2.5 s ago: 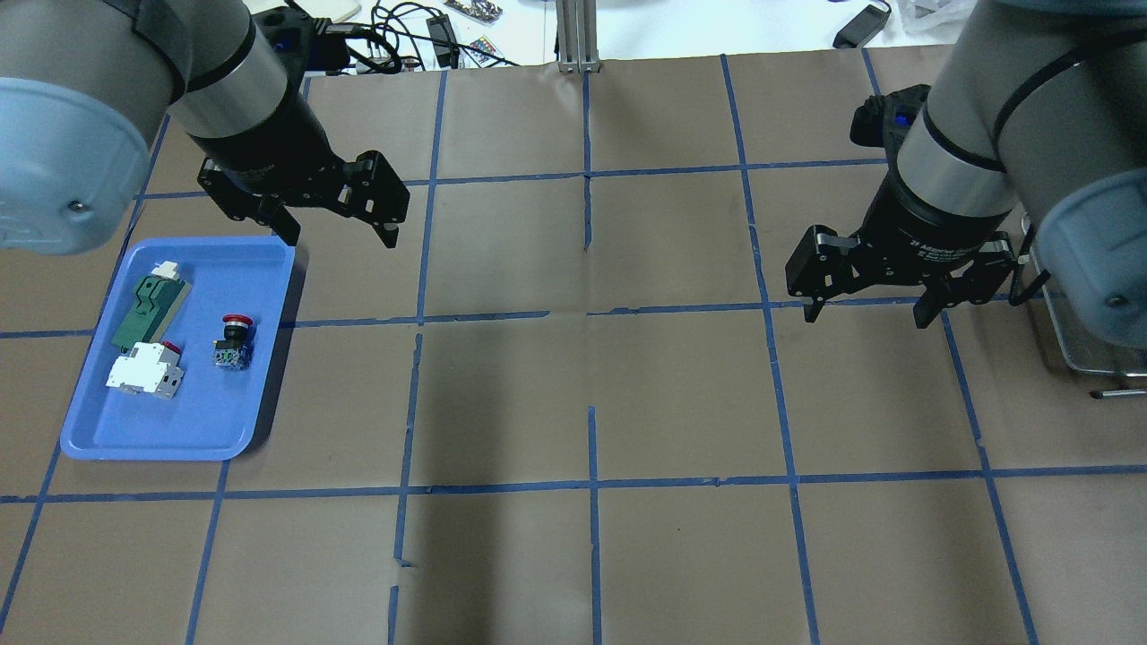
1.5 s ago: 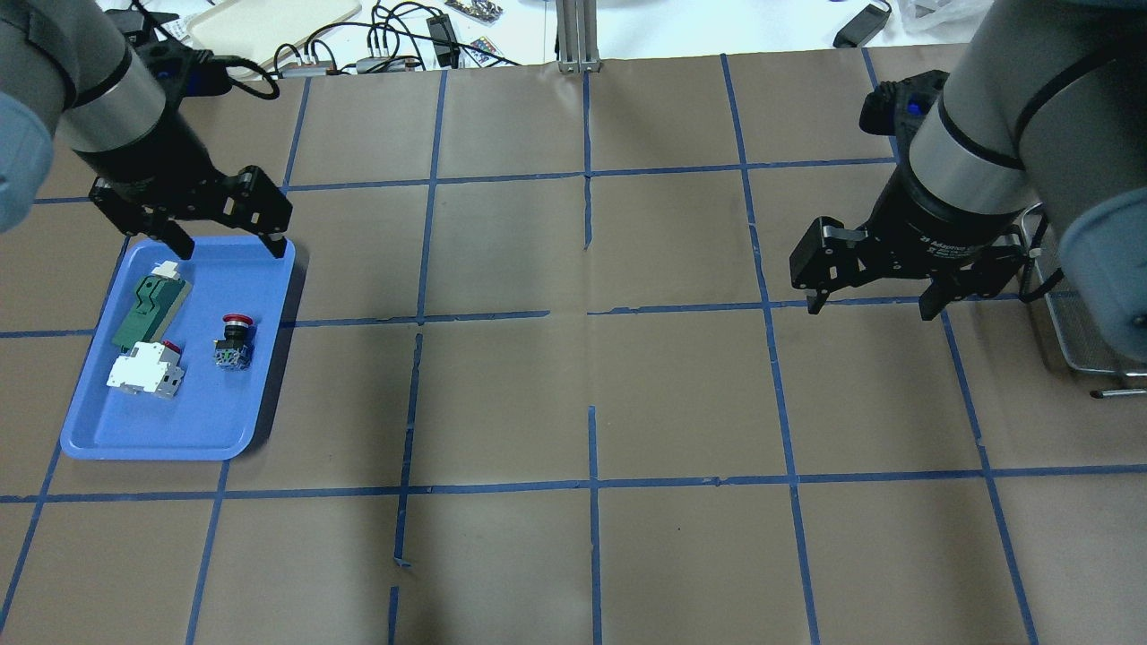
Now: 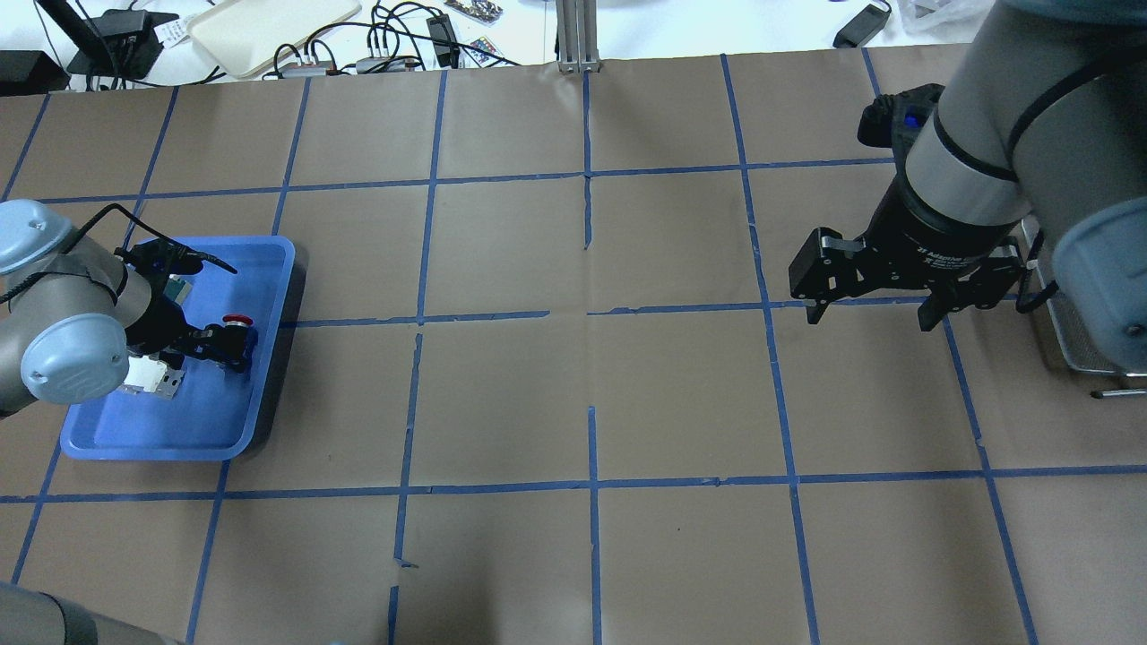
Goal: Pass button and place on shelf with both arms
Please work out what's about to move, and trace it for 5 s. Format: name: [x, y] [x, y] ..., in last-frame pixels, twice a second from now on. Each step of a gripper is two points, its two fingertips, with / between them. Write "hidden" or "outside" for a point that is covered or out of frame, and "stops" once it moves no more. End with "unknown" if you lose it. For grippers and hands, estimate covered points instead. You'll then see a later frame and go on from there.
red-capped push button: [233, 342] [233, 342] [236, 339] [249, 307] [262, 274] [303, 235] [402, 224] [499, 258] [551, 285] [566, 292] [565, 292]
robot's left gripper: [182, 363]/[240, 366] [191, 364]/[246, 364] [203, 364]/[250, 365] [215, 362]/[240, 363] [219, 323]/[245, 325] [286, 256]/[316, 256] [403, 236]/[438, 237] [488, 282]/[526, 284] [544, 317]/[583, 318] stops
robot's right gripper: [817, 315]/[920, 322] [817, 315]/[920, 322] [816, 312]/[919, 319] [816, 311]/[919, 318] [816, 310]/[919, 317] [820, 307]/[923, 314] [834, 297]/[937, 306] [858, 287]/[961, 301] [895, 278]/[998, 294] [877, 256]/[974, 275] [867, 237]/[961, 255]

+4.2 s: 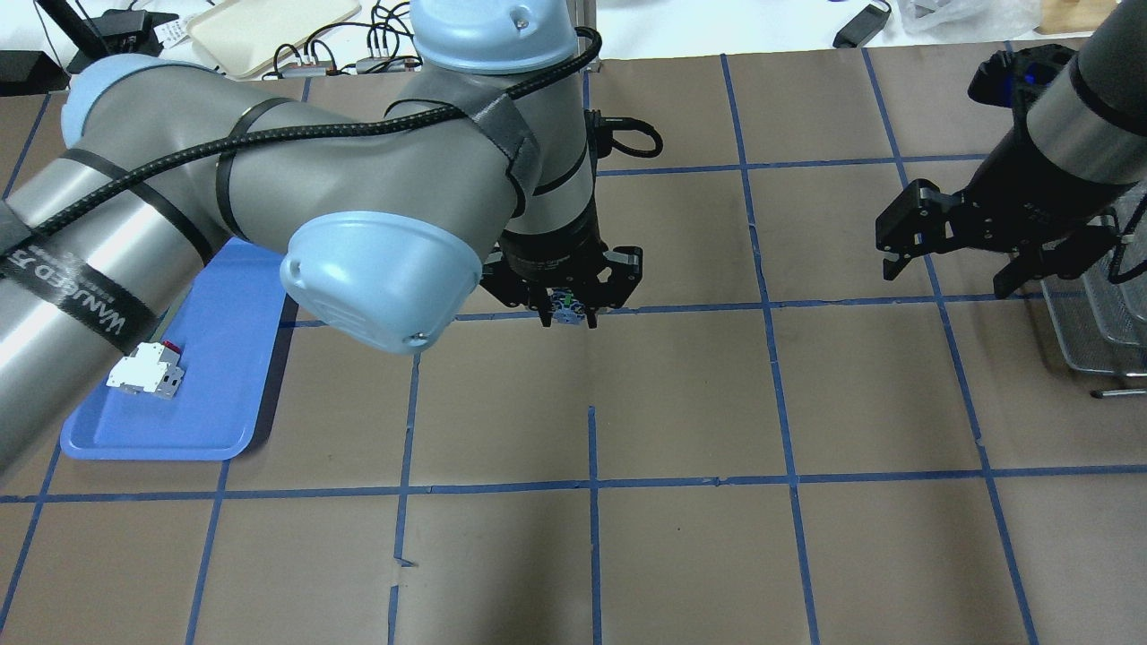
robot's right gripper: [893, 272]/[995, 289] [868, 244]/[963, 263] [868, 234]/[962, 246] [863, 237]/[954, 237] [827, 220]/[898, 189] [830, 214]/[874, 147] [815, 208]/[841, 129] [779, 213]/[800, 145] [773, 211]/[794, 143] [770, 210]/[800, 151] [780, 187]/[847, 179]

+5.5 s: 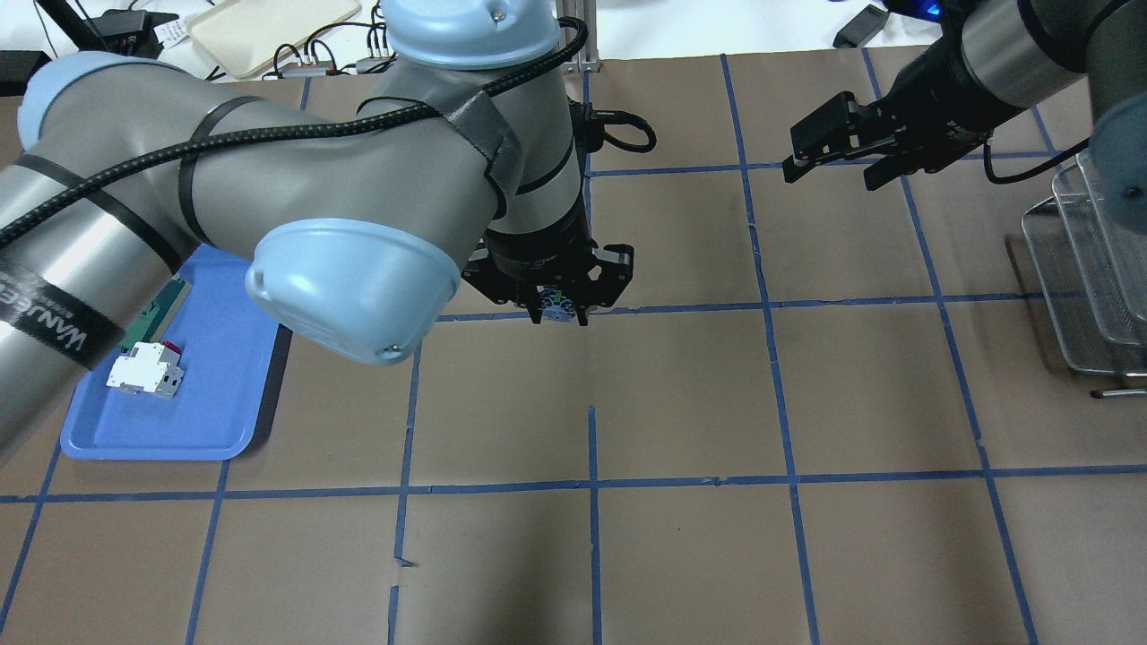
robot's right gripper: [790, 174]/[865, 182] [790, 192]/[876, 210] [797, 221]/[897, 238] [789, 195]/[887, 214] [758, 176]/[850, 198] [697, 170]/[784, 196] [616, 173]/[700, 198] [578, 204]/[664, 228] [548, 214]/[633, 241] [538, 219]/[622, 249] [532, 218]/[615, 250]

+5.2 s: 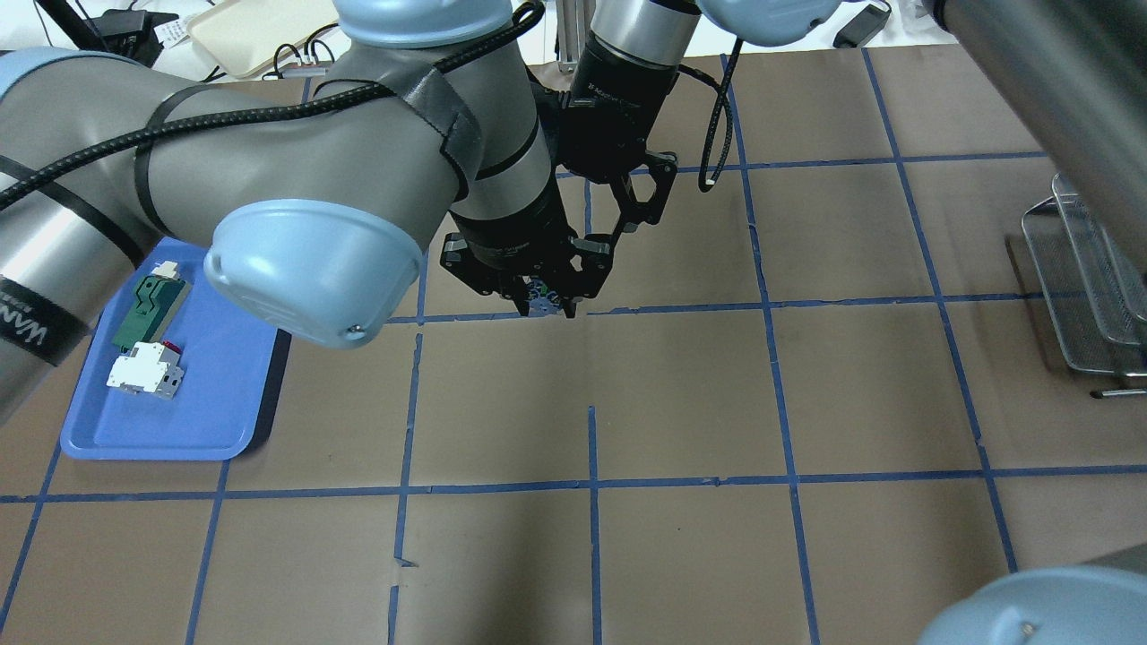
red-capped push button: [543, 281] [543, 281] [543, 281] [543, 281] [543, 281] [543, 281] [544, 279] [548, 276] [571, 256] [645, 200] [774, 149]
robot's left gripper: [529, 310]/[568, 311] [528, 310]/[567, 311] [528, 309]/[567, 311] [528, 309]/[567, 311] [528, 309]/[567, 311] [528, 309]/[567, 310] [522, 309]/[576, 310] [501, 304]/[592, 306] [496, 310]/[588, 312] [474, 329]/[569, 331] [460, 310]/[553, 306]
robot's right gripper: [525, 217]/[608, 251] [521, 221]/[604, 256] [529, 232]/[589, 258] [530, 236]/[585, 260] [530, 239]/[585, 263] [531, 245]/[567, 261] [531, 246]/[566, 263] [532, 245]/[568, 262] [551, 231]/[586, 248] [618, 178]/[652, 192] [744, 110]/[779, 119]

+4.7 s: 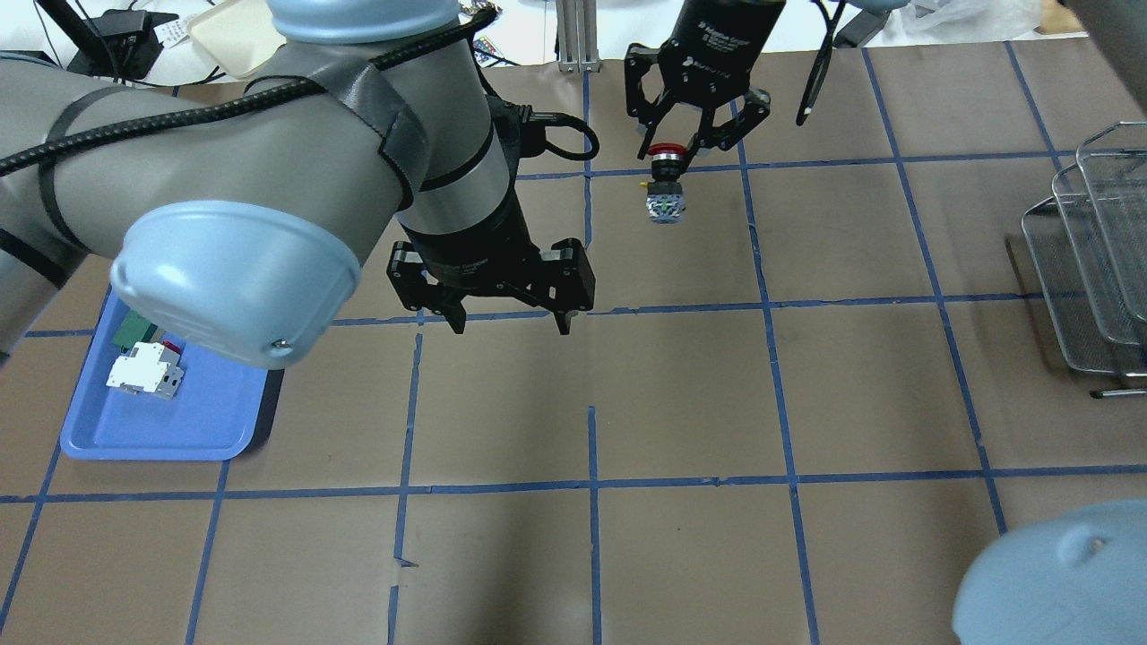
red-capped push button: [667, 183] [821, 135] [975, 87] [1107, 72] hidden hidden hidden hidden hidden hidden hidden
robot's left gripper: [465, 326]/[561, 327] [464, 307]/[557, 301] [477, 307]/[568, 298] [553, 334]/[637, 307] [604, 341]/[681, 306] [585, 317]/[663, 284] [480, 286]/[560, 270] [356, 267]/[442, 264] [274, 225]/[363, 223] [266, 225]/[356, 228] [262, 225]/[352, 229]
robot's right gripper: [652, 155]/[687, 167] [780, 93]/[815, 100] [938, 52]/[971, 48] [1087, 45]/[1116, 30] outside outside outside outside outside outside outside

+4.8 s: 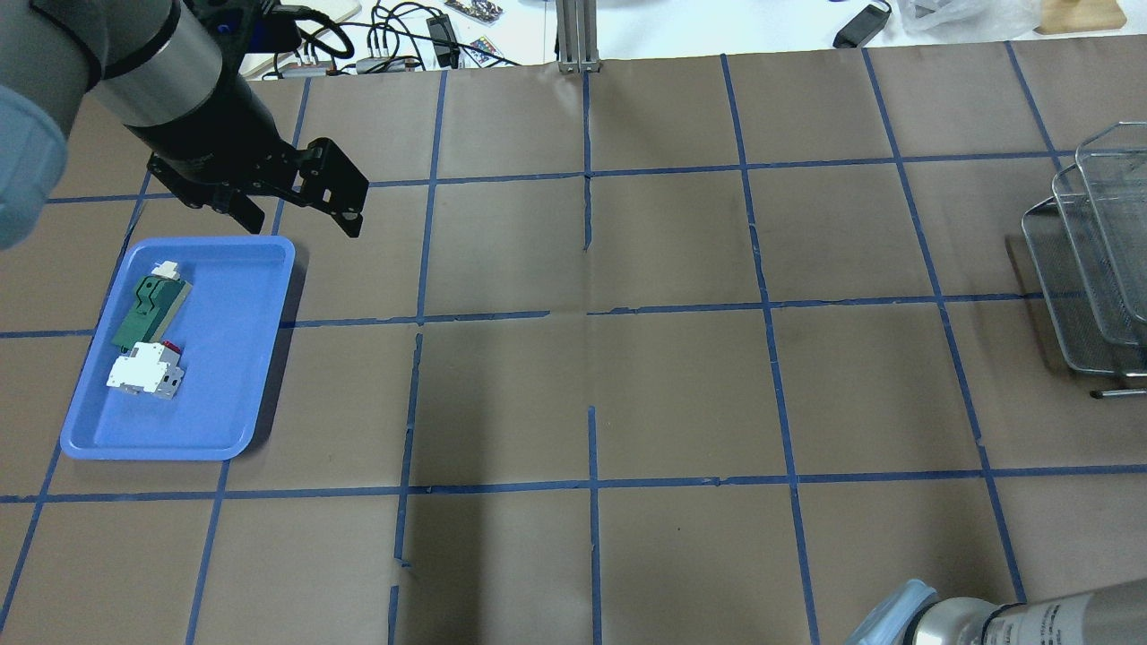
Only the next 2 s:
robot's left gripper: [265, 226]/[355, 230] [260, 227]/[350, 232] [256, 236]/[342, 251] [272, 244]/[357, 256] [291, 248]/[377, 249]
robot's right gripper: outside outside [983, 167]/[1080, 160] [814, 235]/[912, 245] [792, 293]/[893, 294]

